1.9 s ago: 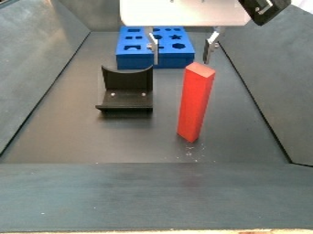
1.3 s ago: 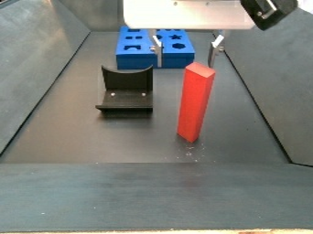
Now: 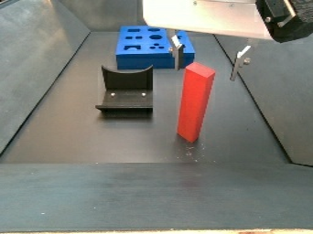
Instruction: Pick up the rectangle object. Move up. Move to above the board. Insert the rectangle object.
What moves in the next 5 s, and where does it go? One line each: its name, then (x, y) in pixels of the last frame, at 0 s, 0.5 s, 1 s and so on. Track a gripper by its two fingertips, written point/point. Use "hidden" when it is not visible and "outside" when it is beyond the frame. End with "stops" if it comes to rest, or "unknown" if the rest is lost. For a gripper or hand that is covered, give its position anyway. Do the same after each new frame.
red rectangular block: (196, 102) (196, 102) (195, 100) (194, 93) (193, 87) (191, 81) (190, 75) (189, 68) (187, 62) (186, 56) (185, 50)
gripper: (181, 69)/(229, 77) (182, 73)/(232, 85) (177, 76)/(225, 89) (186, 85)/(207, 91) (185, 84)/(205, 90) stops

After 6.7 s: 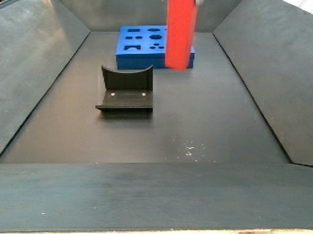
red rectangular block: (180, 28) (178, 18) (178, 10) (179, 2) hidden hidden hidden hidden hidden hidden (143, 4)

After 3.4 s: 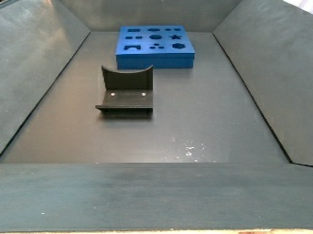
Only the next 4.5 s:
red rectangular block: hidden hidden hidden (144, 3) (140, 7) (137, 10) (134, 11) (133, 13) (133, 14) (134, 16)

